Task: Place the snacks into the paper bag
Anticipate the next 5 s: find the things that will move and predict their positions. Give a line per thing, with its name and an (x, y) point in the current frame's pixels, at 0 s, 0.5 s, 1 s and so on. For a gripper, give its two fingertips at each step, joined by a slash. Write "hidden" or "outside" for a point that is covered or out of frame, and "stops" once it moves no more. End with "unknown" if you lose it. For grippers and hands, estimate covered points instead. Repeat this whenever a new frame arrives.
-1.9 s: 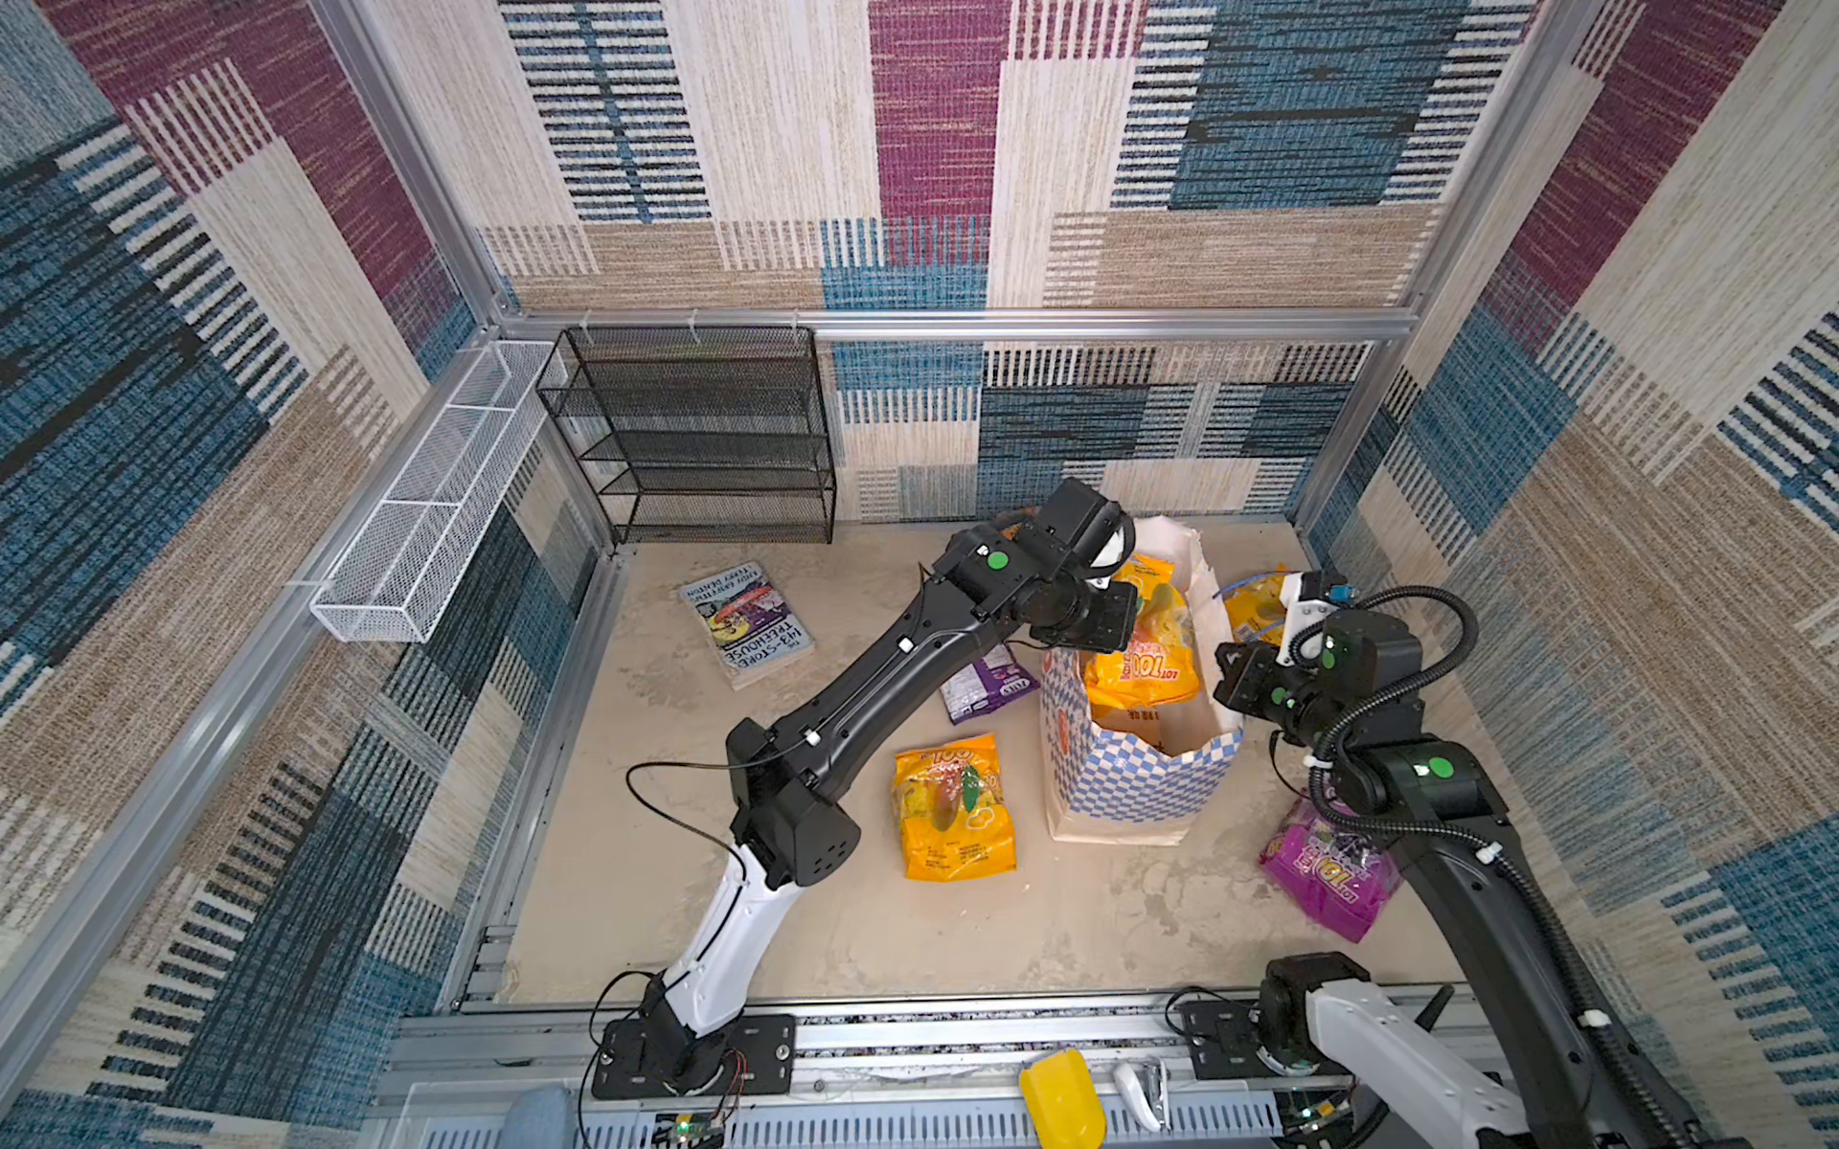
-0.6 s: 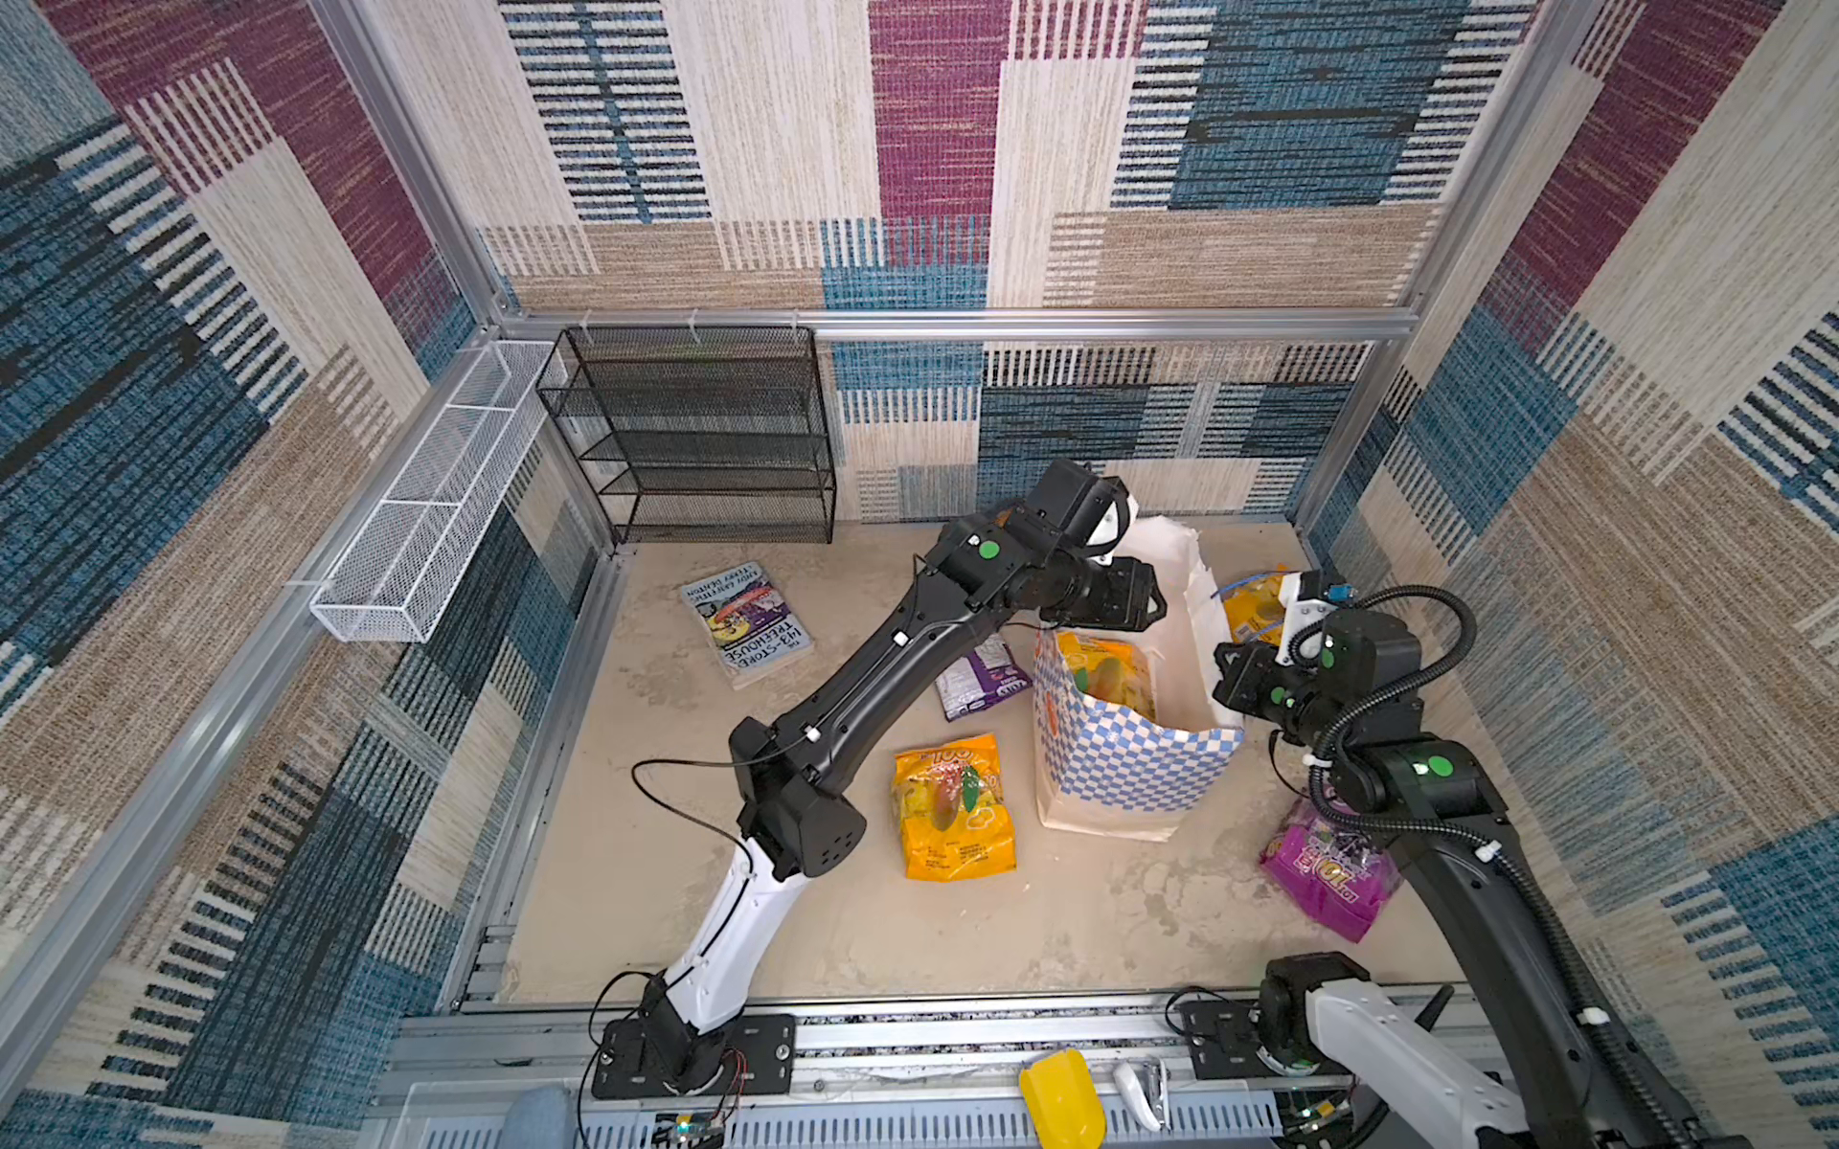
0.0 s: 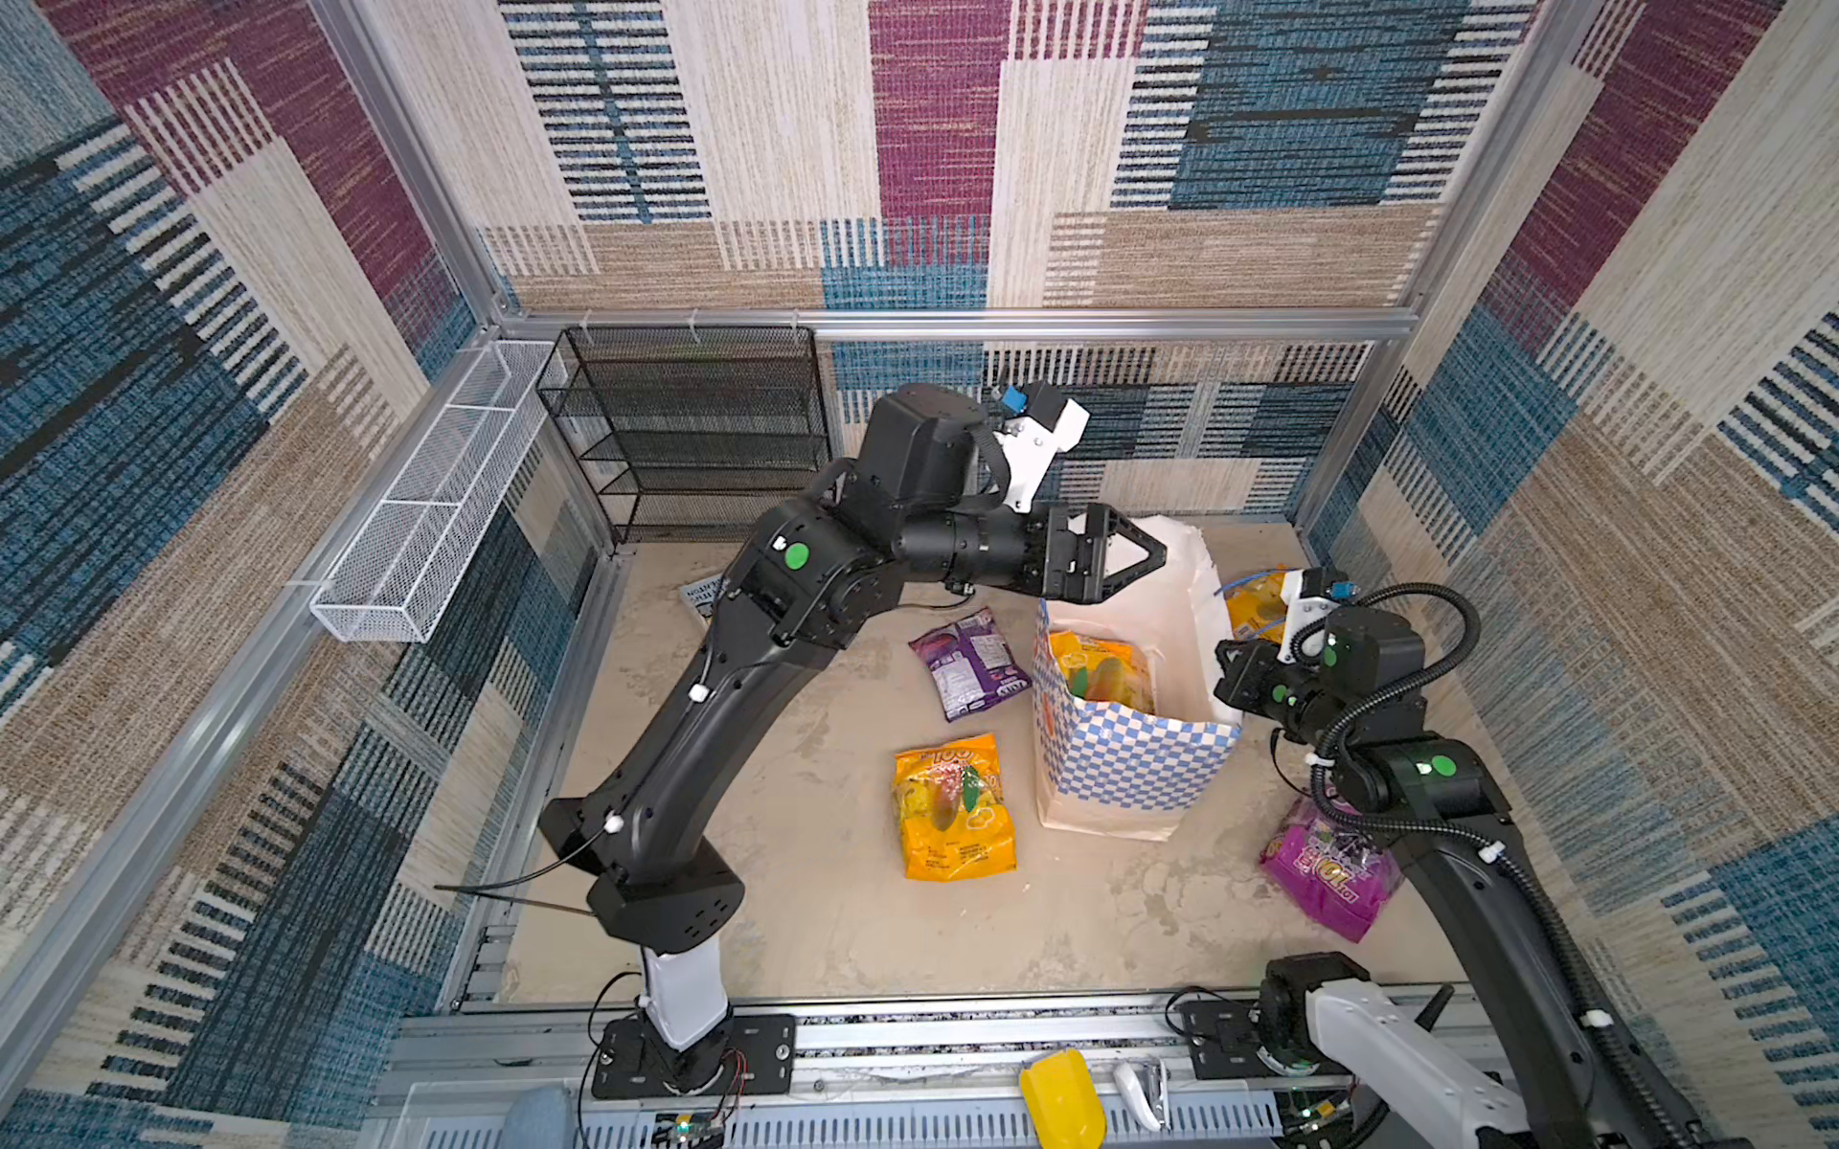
yellow snack pouch: (954, 807) (954, 807) (954, 807) (954, 807) (954, 807) (954, 807) (946, 807) (929, 778) (972, 701) (1068, 620) (1142, 587)
robot's left gripper: (1087, 549)/(1163, 558) (935, 672)/(1012, 689) (864, 838)/(939, 840) (893, 855)/(940, 846) (905, 853)/(938, 845) (920, 849)/(935, 844) (924, 833)/(927, 833) (907, 801)/(909, 800) (905, 697)/(908, 696) (1024, 605)/(1027, 604) (1140, 583)/(1144, 582)

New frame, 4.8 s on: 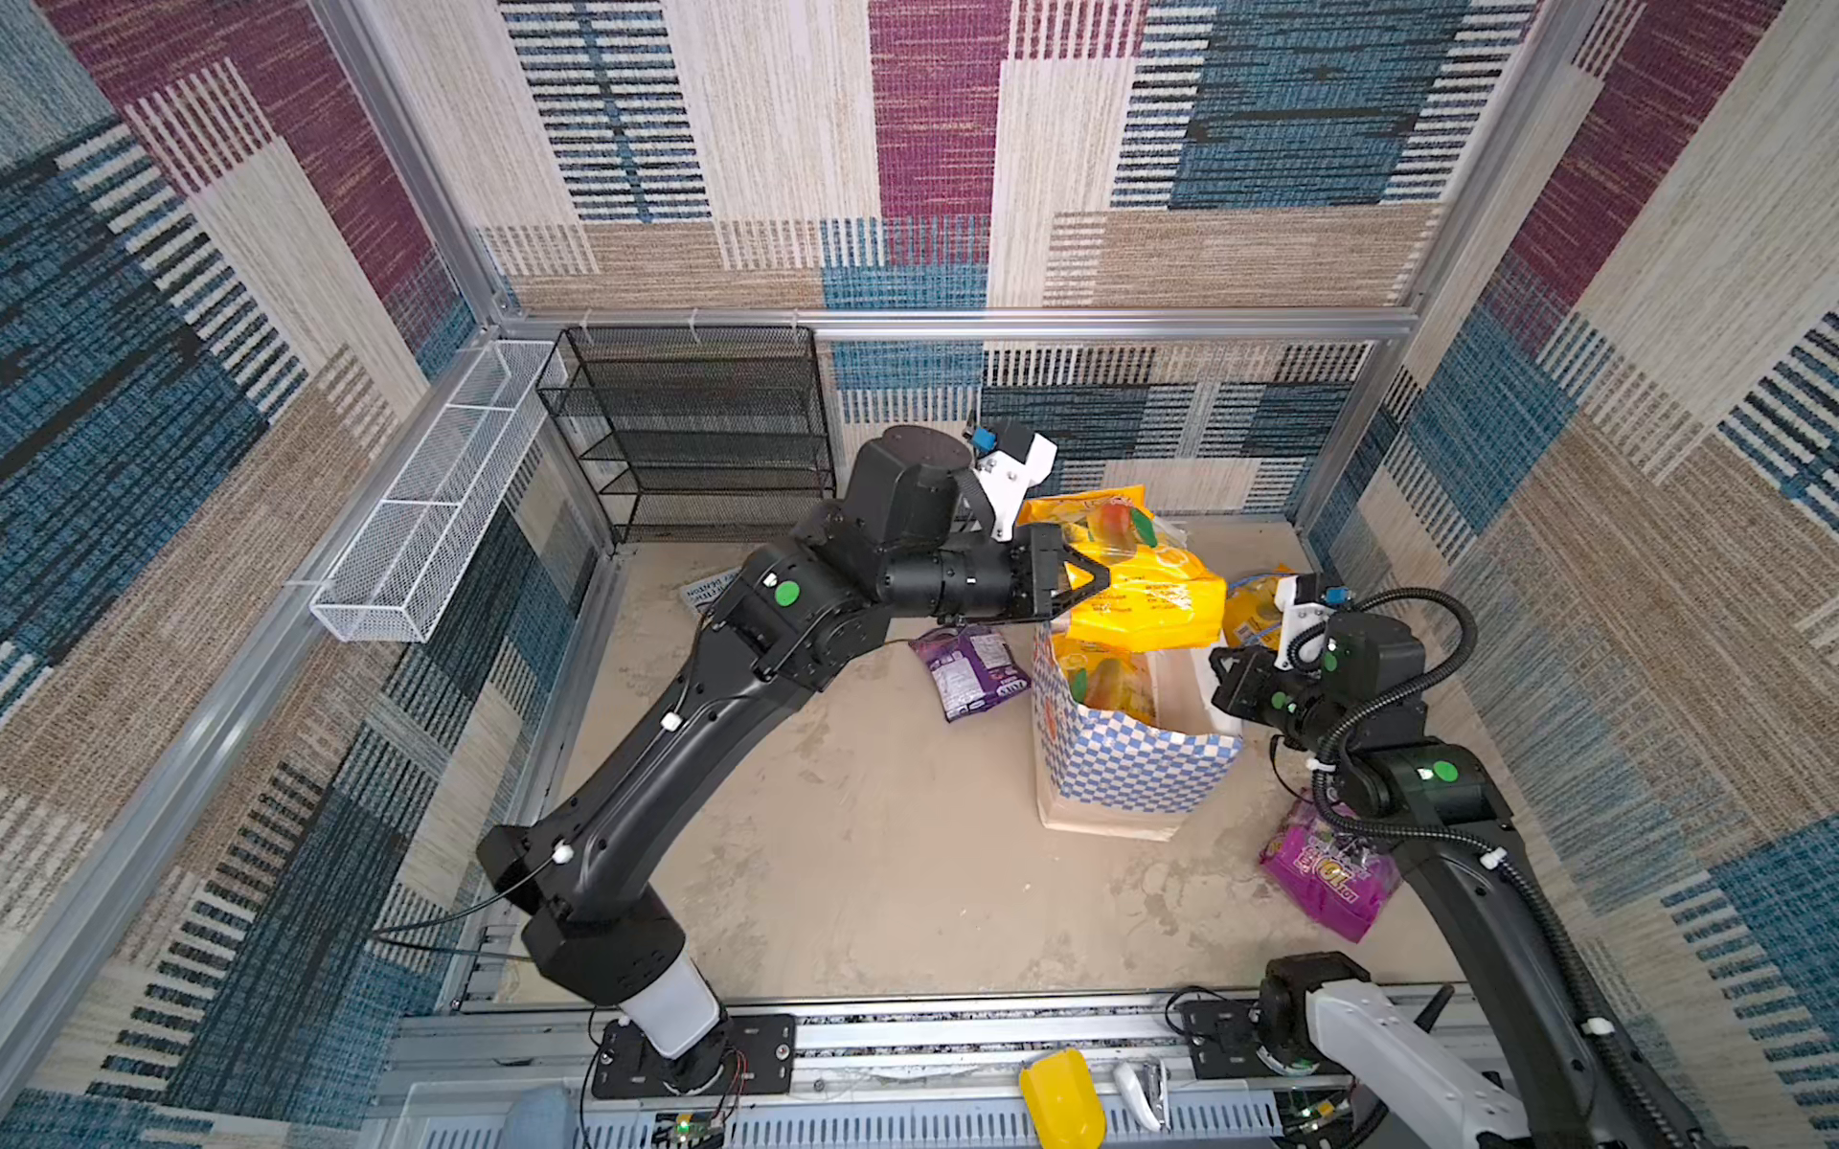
checkered paper bag: (1135, 681) (1135, 683) (1135, 684) (1135, 684) (1132, 685) (1129, 687) (1129, 688) (1130, 687) (1130, 674) (1118, 626) (974, 655)
yellow snack pouch: (1126, 572) (1165, 611) (1160, 647) (1152, 676) (1131, 703) (1108, 713) (1104, 705) (1102, 704) (1099, 694) (1077, 643) (940, 664)
robot's left gripper: (1105, 578)/(1109, 577) (1165, 599)/(1168, 599) (1133, 622)/(1136, 622) (1140, 654)/(1143, 653) (1135, 653)/(1166, 650) (1069, 652)/(1159, 673) (1018, 638)/(1112, 650) (1030, 620)/(1072, 620) (1056, 615)/(1059, 615) (1010, 573)/(1014, 573) (856, 586)/(859, 585)
robot's right gripper: (1211, 656)/(1212, 656) (1211, 658)/(1213, 659) (1214, 662)/(1215, 662) (1214, 658)/(1215, 659) (1213, 657)/(1215, 658) (1213, 659)/(1214, 660) (1214, 659)/(1215, 659) (1215, 661)/(1216, 662) (1218, 651)/(1219, 652) (1208, 595)/(1209, 596) (1041, 599)/(1042, 599)

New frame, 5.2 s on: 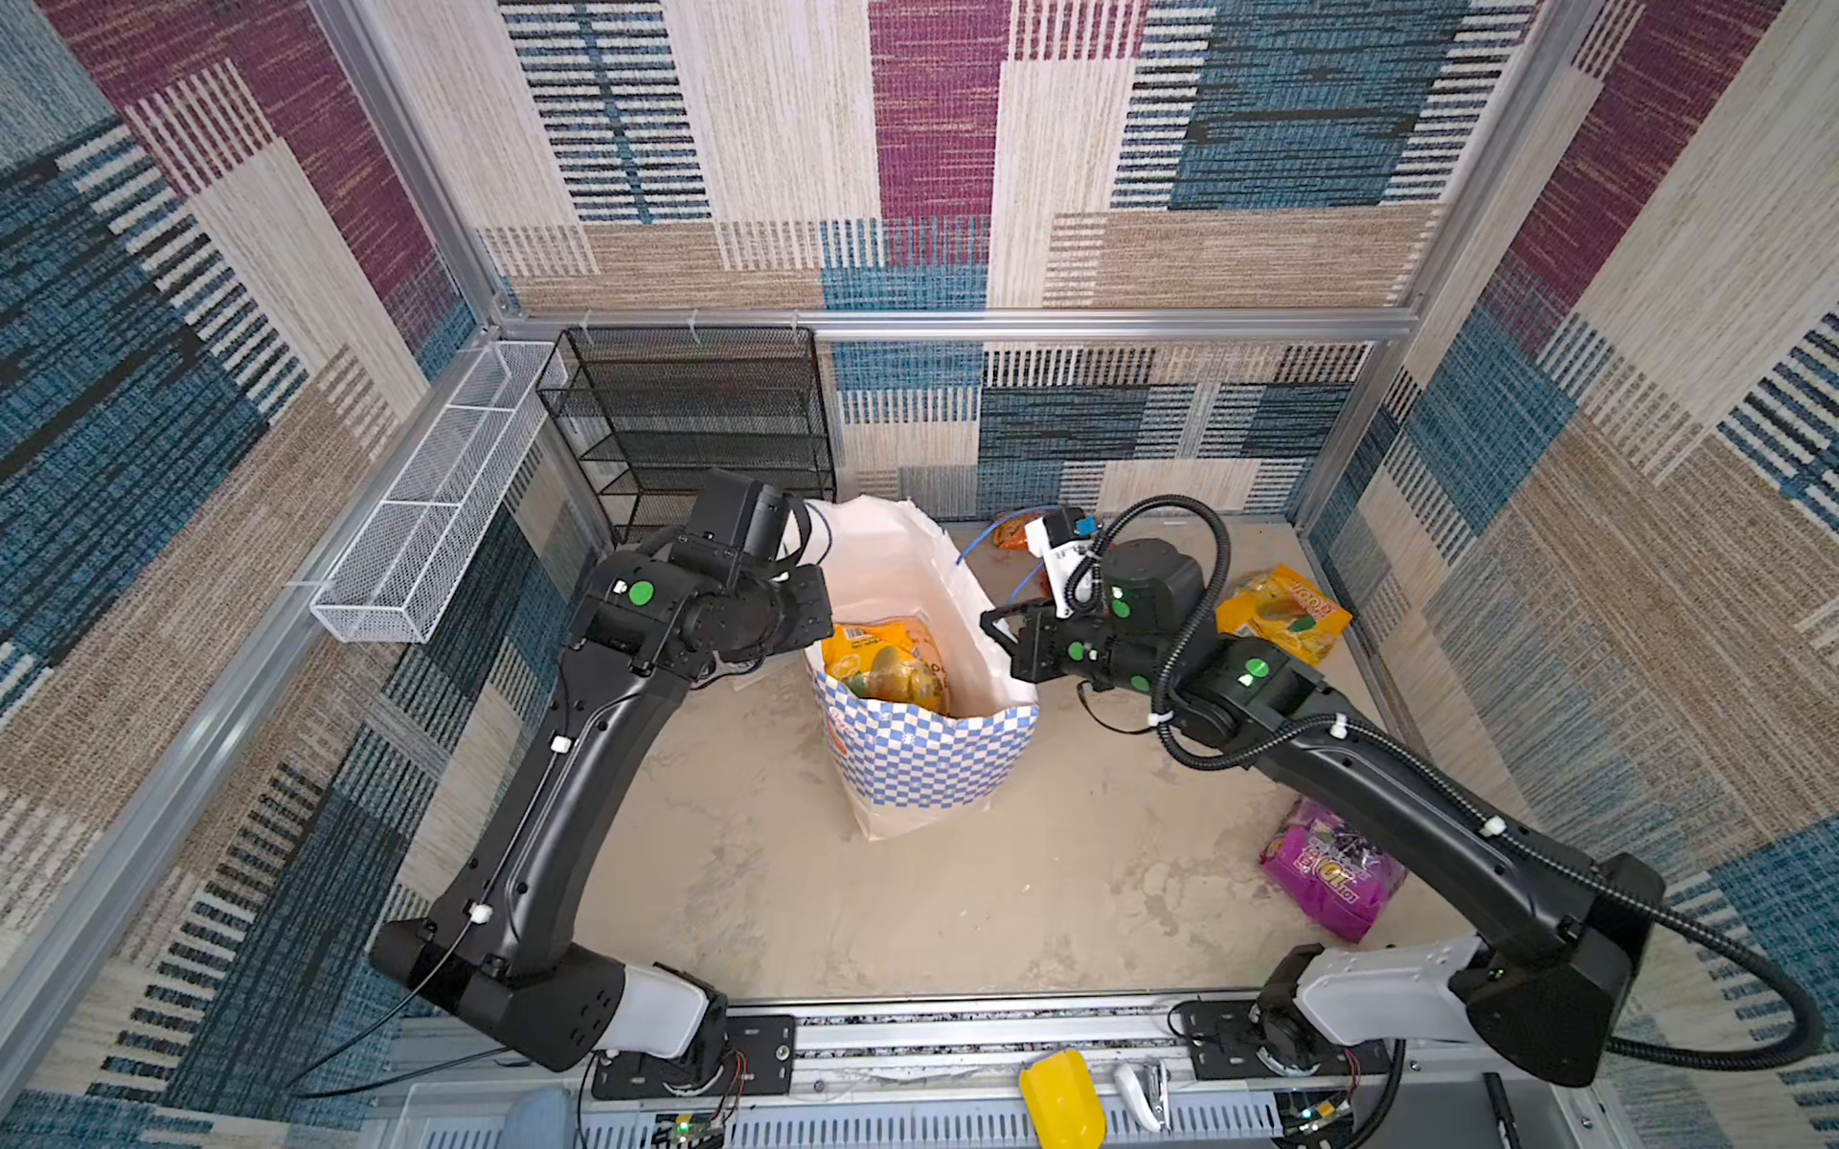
checkered paper bag: (917, 666) (879, 689) (851, 701) stops
yellow snack pouch: (885, 672) (868, 698) (848, 710) stops
magenta snack pouch: (1333, 862) (1333, 862) (1333, 862) (1333, 862) (1333, 862) (1333, 862) (1333, 862) (1330, 862) (1270, 828) (1218, 798) (1211, 796)
robot's left gripper: (809, 616)/(812, 615) (790, 645)/(793, 644) (775, 661)/(778, 660) (763, 663)/(766, 662) (765, 662)/(768, 661) stops
robot's right gripper: (982, 620)/(982, 620) (941, 645)/(942, 645) (892, 606)/(961, 608) (1004, 526)/(1087, 535) (1173, 647)/(1248, 685) (1264, 723)/(1322, 789) (1364, 761)/(1408, 841) (1344, 784)/(1386, 862) (1274, 753)/(1313, 815) (1203, 718)/(1260, 767) (1207, 761)/(1267, 813)

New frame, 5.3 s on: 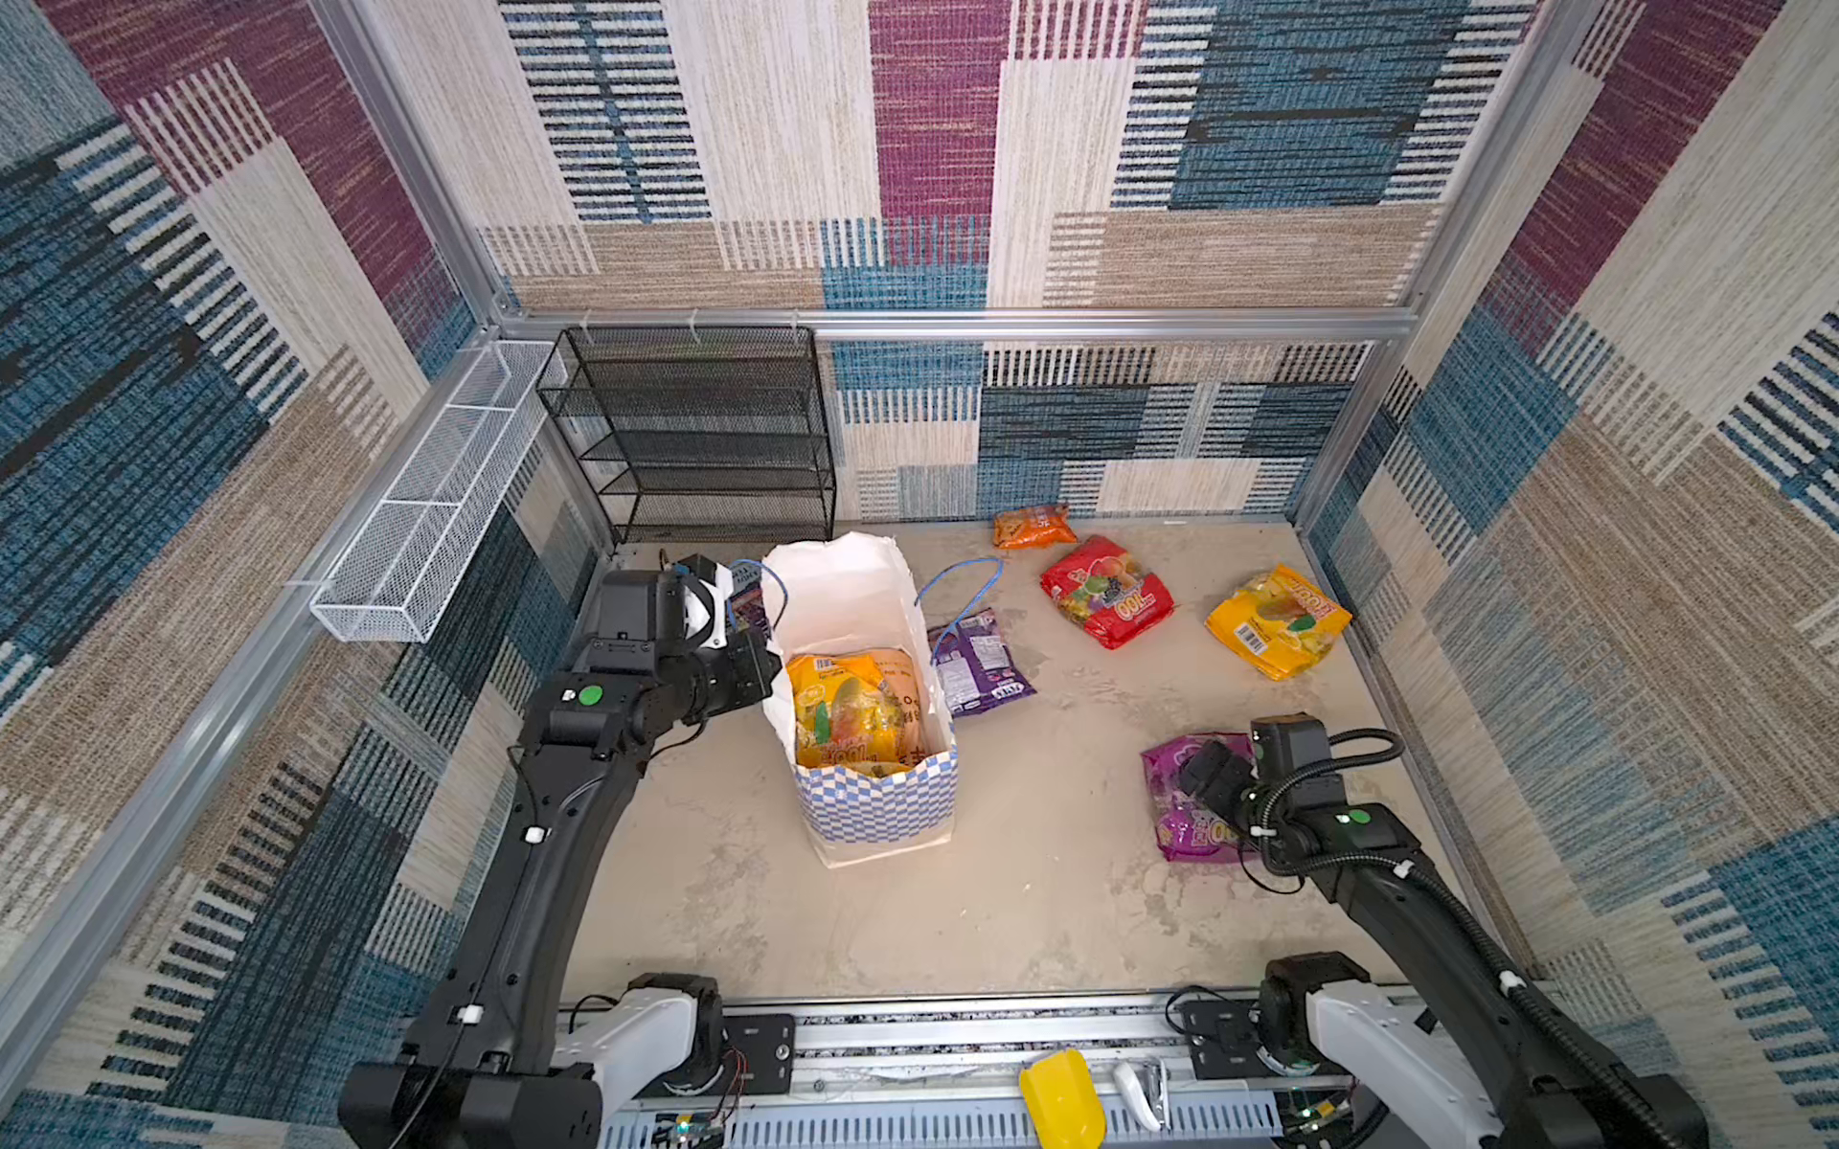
magenta snack pouch: (1204, 796) (1196, 792) (1187, 783) (1179, 778) (1172, 775) (1166, 766) (1167, 728) (1164, 648) (1082, 523) (940, 473) (863, 503)
robot's right gripper: (1182, 769)/(1243, 817) (1177, 779)/(1216, 807) (1192, 776)/(1202, 782) (1175, 752)/(1214, 775) (1173, 770)/(1204, 788) (1175, 763)/(1176, 764) (1179, 726)/(1180, 726) (1187, 653)/(1188, 653) (1105, 495)/(1106, 496) (928, 462)/(928, 462) (869, 409)/(870, 409)

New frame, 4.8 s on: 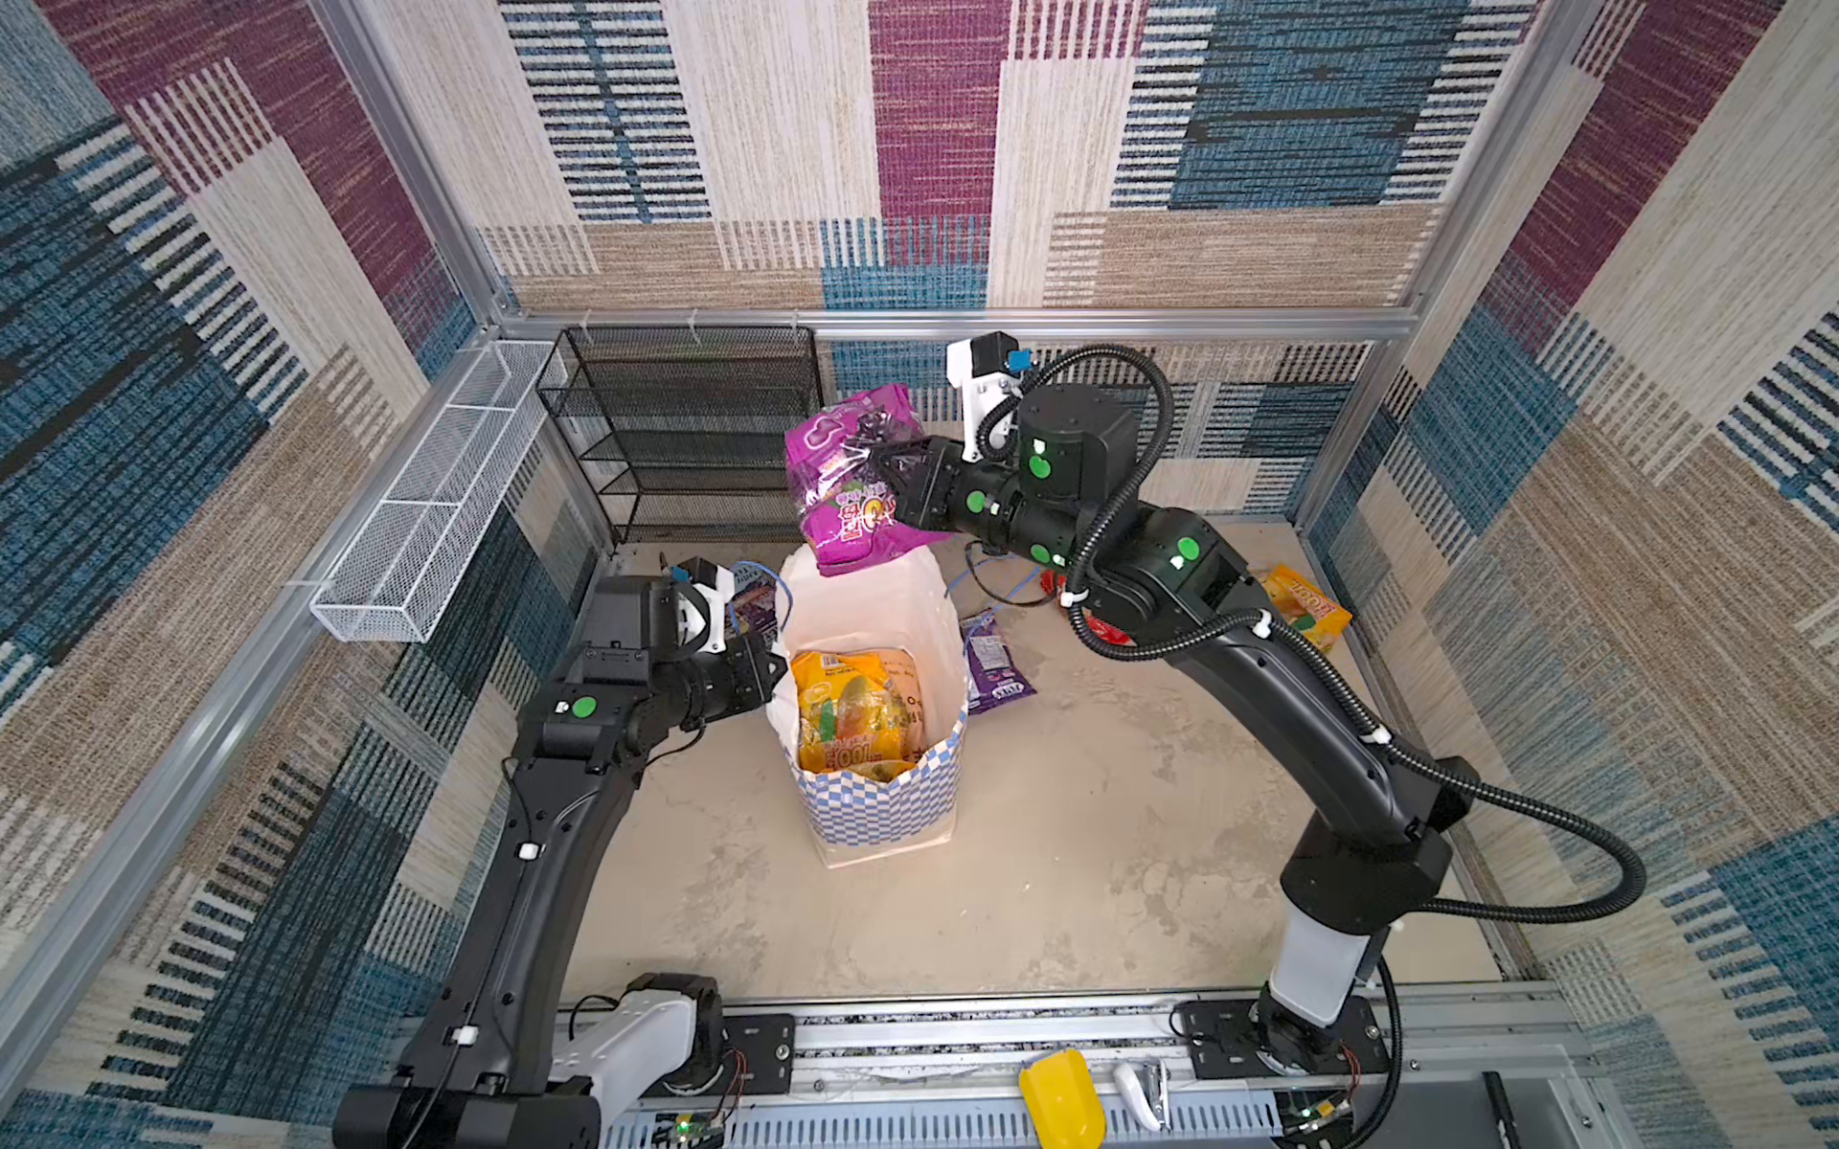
magenta snack pouch: (862, 480) (864, 530) (868, 588) (869, 623) (843, 631) (848, 678) stops
robot's right gripper: (875, 451)/(876, 451) (863, 495)/(864, 495) (868, 576)/(868, 576) (870, 599)/(871, 599) (833, 605)/(834, 606) (780, 585)/(825, 582) (850, 492)/(928, 476) (1069, 585)/(1127, 605) (1035, 652)/(1078, 678) (1017, 663)/(1053, 691) (999, 663)/(1033, 688)

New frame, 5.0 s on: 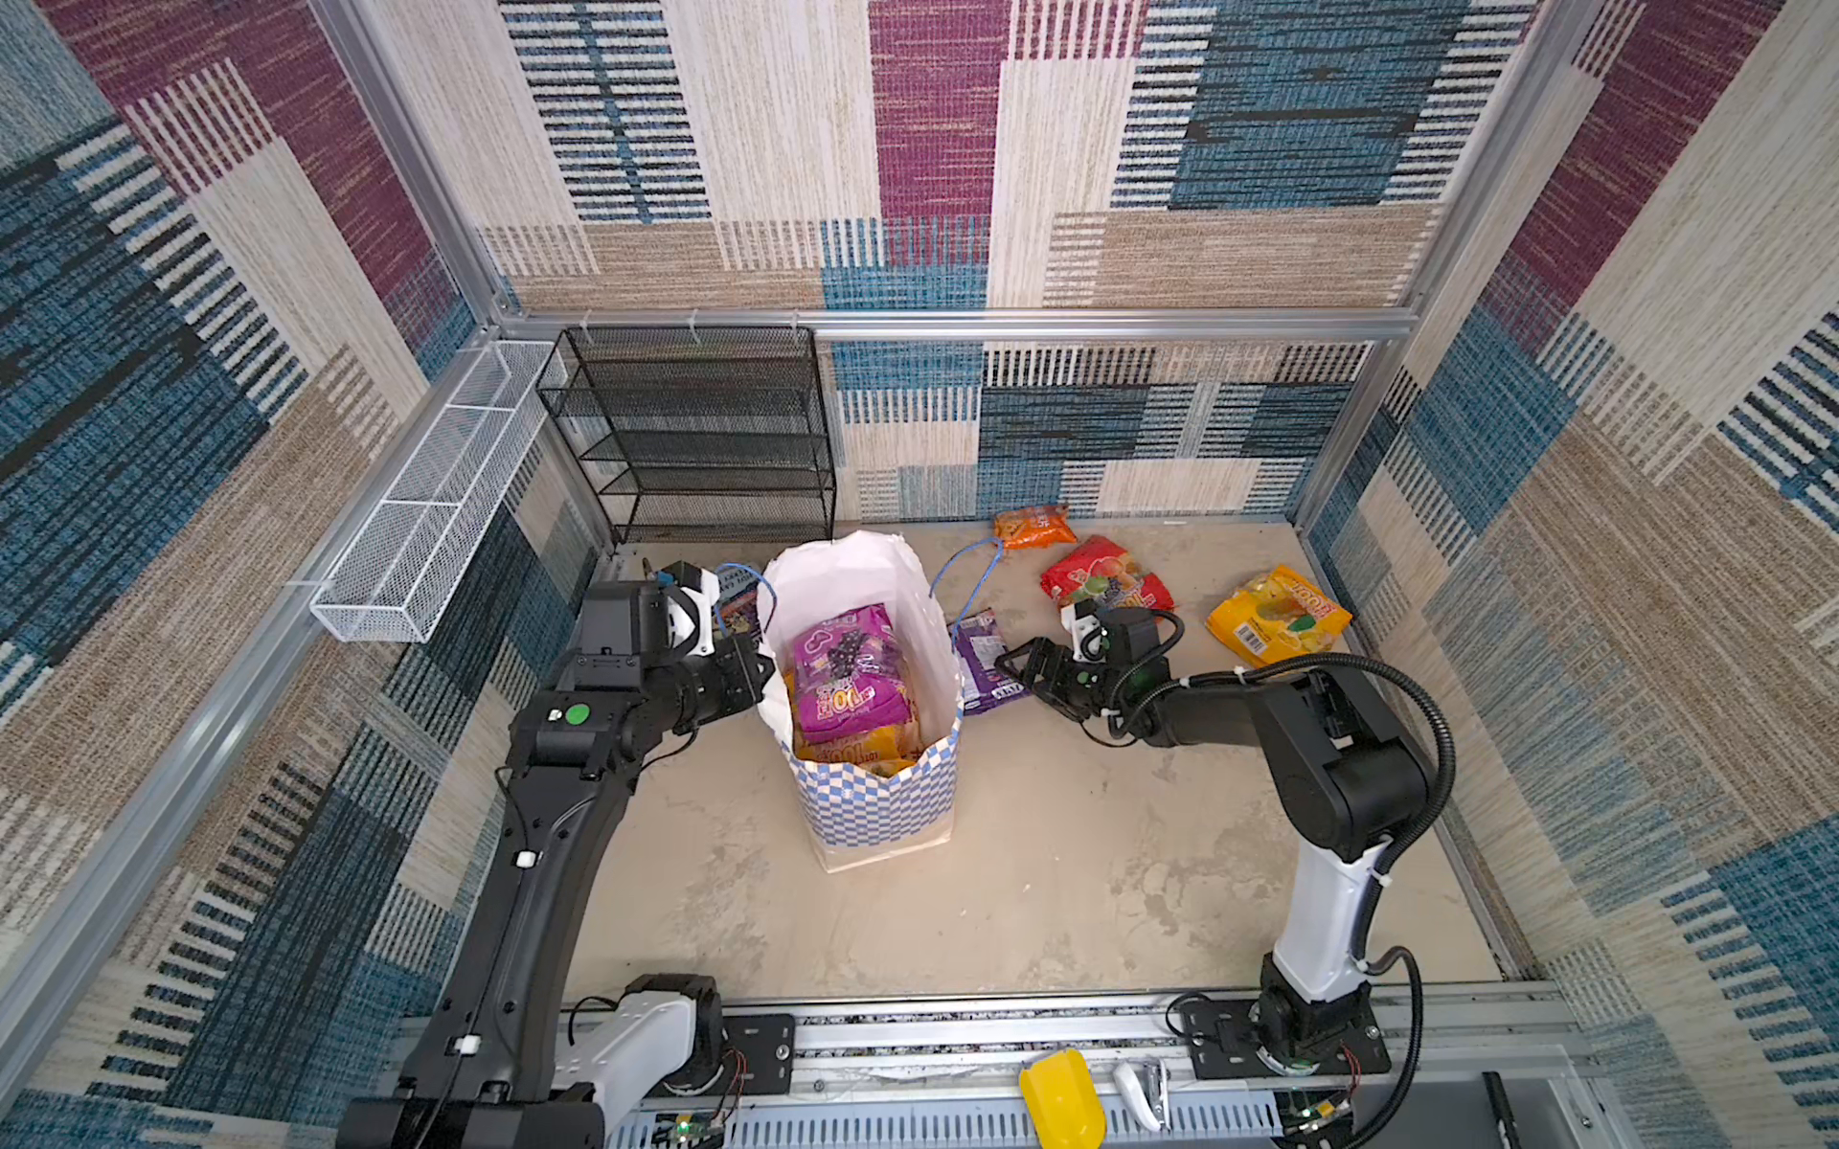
small purple snack packet: (971, 664) (968, 664) (969, 665) (993, 652) (1029, 629) (1100, 572) (983, 517) (898, 571) (868, 608) (873, 634) (870, 656)
robot's right gripper: (997, 664)/(1031, 688) (991, 670)/(1014, 687) (1003, 691)/(1006, 693) (1012, 664)/(1014, 666) (1055, 611)/(1056, 612) (1109, 531)/(1110, 532) (977, 465)/(978, 465) (868, 558)/(869, 558) (868, 474)/(868, 473) (832, 571)/(833, 570) (871, 619)/(872, 619)

